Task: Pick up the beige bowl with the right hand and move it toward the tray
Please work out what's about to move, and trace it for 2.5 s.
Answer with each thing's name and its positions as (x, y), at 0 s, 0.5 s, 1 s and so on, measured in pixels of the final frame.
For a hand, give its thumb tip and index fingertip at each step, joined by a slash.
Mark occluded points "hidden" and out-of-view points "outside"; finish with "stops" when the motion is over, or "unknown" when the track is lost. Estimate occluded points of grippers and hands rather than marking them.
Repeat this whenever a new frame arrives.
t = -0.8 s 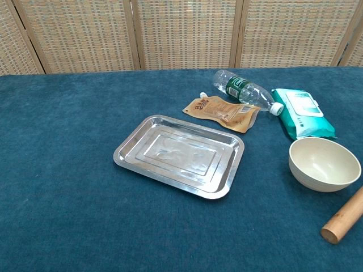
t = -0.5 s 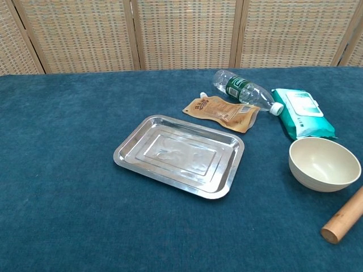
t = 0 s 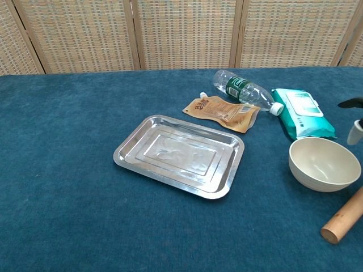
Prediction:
beige bowl: (324, 164) (324, 164) (322, 157) (299, 128) (205, 129) (180, 137)
five-fingered robot hand: (362, 164)/(351, 143) (354, 179)/(346, 165) (344, 181)/(341, 173) (320, 154)/(320, 147) (227, 147)/(225, 142) (201, 149)/(196, 144)

